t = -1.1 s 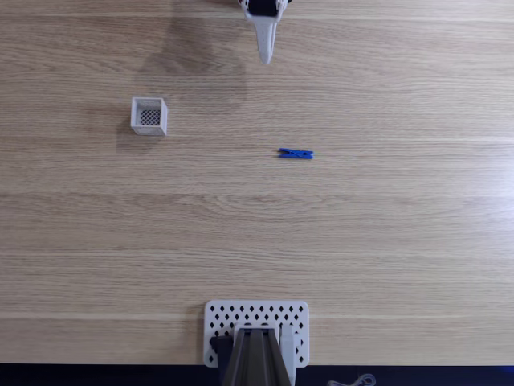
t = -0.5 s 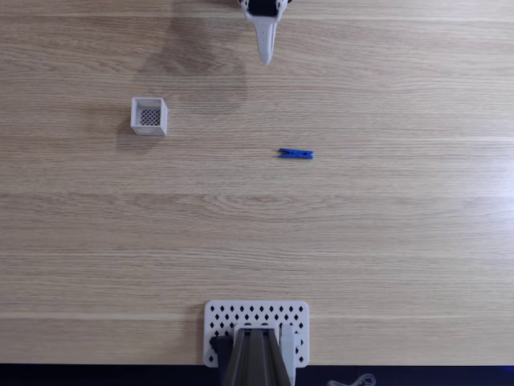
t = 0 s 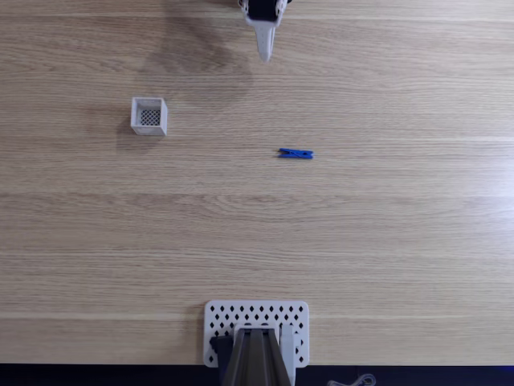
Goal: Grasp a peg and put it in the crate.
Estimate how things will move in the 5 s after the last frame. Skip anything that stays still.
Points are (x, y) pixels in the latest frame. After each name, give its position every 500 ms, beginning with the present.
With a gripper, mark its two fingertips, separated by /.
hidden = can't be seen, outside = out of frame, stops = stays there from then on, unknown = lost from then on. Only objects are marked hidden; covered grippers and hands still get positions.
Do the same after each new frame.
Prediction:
blue clothes peg: (296, 154) (296, 154) (296, 154) (295, 151) (295, 148) (283, 136) (220, 93) (150, 89) (145, 104) (145, 112) (145, 121)
gripper: (270, 57)/(269, 57) (287, 78)/(287, 78) (304, 125)/(304, 125) (303, 141)/(301, 152) (299, 144)/(298, 149) (287, 122)/(287, 126) (214, 86)/(217, 88) (147, 91)/(149, 93) (149, 103)/(151, 105) (147, 106)/(162, 119) (146, 103)/(146, 103)

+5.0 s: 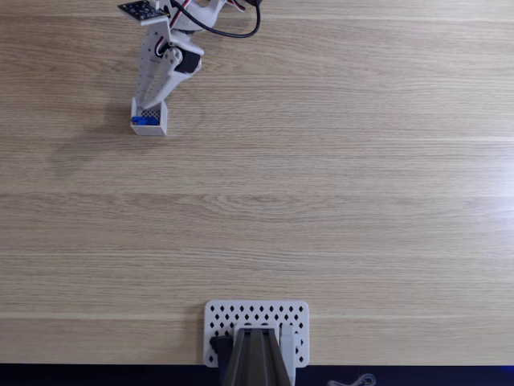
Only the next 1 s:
gripper: (146, 103)/(146, 103) (221, 90)/(221, 90) (273, 70)/(273, 70)

